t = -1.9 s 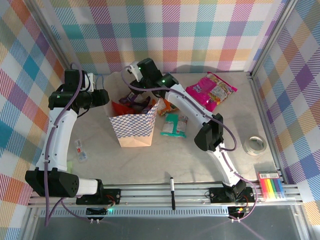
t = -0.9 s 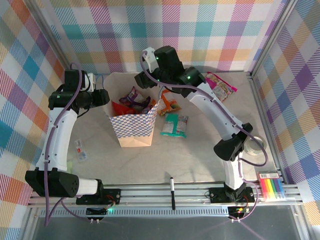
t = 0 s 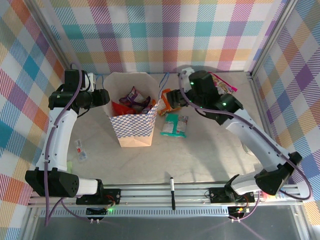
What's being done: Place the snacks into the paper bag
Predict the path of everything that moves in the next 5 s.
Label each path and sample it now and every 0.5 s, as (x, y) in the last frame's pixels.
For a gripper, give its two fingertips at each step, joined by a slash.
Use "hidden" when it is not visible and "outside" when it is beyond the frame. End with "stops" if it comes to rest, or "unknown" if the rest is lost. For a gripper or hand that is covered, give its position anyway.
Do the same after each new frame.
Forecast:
teal snack packet: (174, 125) (174, 125) (174, 125) (174, 125) (174, 125) (174, 125) (174, 125) (174, 125) (178, 125) (183, 123) (187, 115)
robot's right gripper: (170, 94)/(185, 89) (194, 96)/(208, 98) (193, 108)/(208, 113) (188, 121)/(201, 127) (183, 125)/(194, 132) (178, 127)/(188, 134) (174, 125)/(183, 131) (175, 127)/(180, 130) (179, 127)/(181, 128) (184, 126)/(186, 126) (189, 118)/(191, 118)

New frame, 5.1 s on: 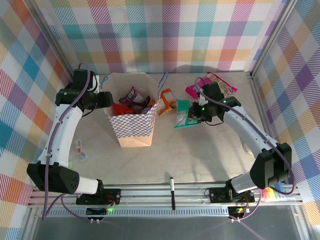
teal snack packet: (187, 113) (191, 101) (191, 90) (183, 78) (161, 76) (141, 75) (131, 80) (126, 86) (123, 94) (125, 103) (127, 106)
robot's left gripper: (99, 102)/(110, 101) (98, 100)/(109, 98) (99, 100)/(110, 98) (99, 100)/(110, 97) (98, 99)/(109, 97) (95, 99)/(107, 96) (93, 97)/(104, 94) stops
robot's right gripper: (189, 115)/(191, 116) (192, 106)/(194, 106) (194, 94)/(195, 94) (184, 82)/(186, 82) (162, 75)/(164, 75) (145, 78)/(146, 78) (135, 83)/(136, 83) (131, 88)/(133, 88) (125, 95)/(129, 95) (126, 91)/(134, 90) (132, 88)/(140, 87)

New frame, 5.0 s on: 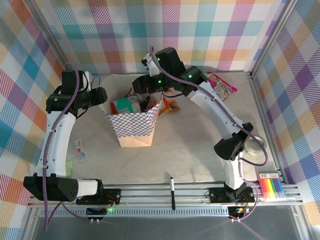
robot's right gripper: (133, 89)/(140, 88) (147, 94)/(157, 91) (170, 99)/(182, 98) (182, 101)/(193, 104) (184, 104)/(195, 109) (186, 108)/(197, 114) (184, 110)/(194, 116) (179, 104)/(188, 111) (176, 102)/(185, 109) (170, 104)/(179, 110) (167, 103)/(176, 110)

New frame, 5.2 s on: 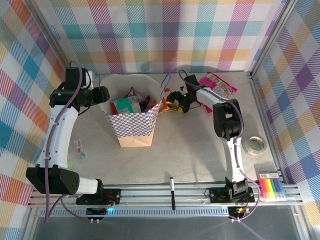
orange snack packet: (166, 102) (168, 104) (170, 106) (172, 109) (177, 119) (179, 125) (179, 125) (179, 125) (180, 124) (182, 125) (188, 123)
robot's right gripper: (167, 103)/(176, 110) (170, 106)/(175, 110) (172, 109)/(172, 109) (180, 120)/(181, 120) (189, 135)/(189, 135) (186, 136)/(194, 138) (182, 132)/(191, 134) (179, 128)/(189, 131) (181, 128)/(186, 129) (185, 128)/(186, 128) (190, 127)/(192, 128)

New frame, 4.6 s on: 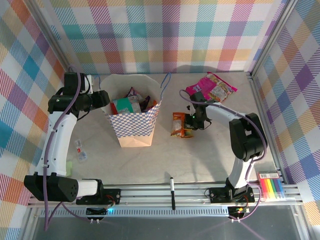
orange snack packet: (182, 125) (189, 122) (194, 110) (198, 98) (195, 89) (173, 78) (150, 78) (142, 85) (140, 94) (141, 103) (142, 109)
robot's left gripper: (95, 102)/(106, 99) (95, 102)/(105, 98) (95, 101)/(106, 98) (94, 97)/(104, 94) (92, 91)/(95, 90) (93, 90)/(93, 90) (93, 91)/(93, 91) stops
robot's right gripper: (186, 128)/(187, 128) (191, 125)/(192, 125) (196, 114)/(196, 114) (200, 102)/(200, 102) (197, 94)/(198, 94) (175, 83)/(175, 83) (152, 83)/(152, 83) (144, 86)/(145, 86) (139, 96)/(139, 96) (133, 95)/(140, 94) (136, 94)/(145, 92)

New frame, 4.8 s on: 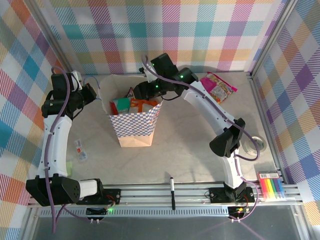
large pink snack packet: (210, 91) (210, 91) (210, 91) (210, 91) (210, 91) (210, 91) (210, 91) (210, 91) (207, 93) (197, 102) (186, 111)
robot's right gripper: (135, 96)/(142, 94) (144, 91)/(154, 88) (164, 92)/(178, 89) (198, 94)/(212, 98) (210, 100)/(221, 110) (207, 103)/(216, 115) (206, 100)/(213, 112) (206, 98)/(212, 109) (207, 104)/(208, 107) (202, 110)/(203, 111) (188, 124)/(188, 124)

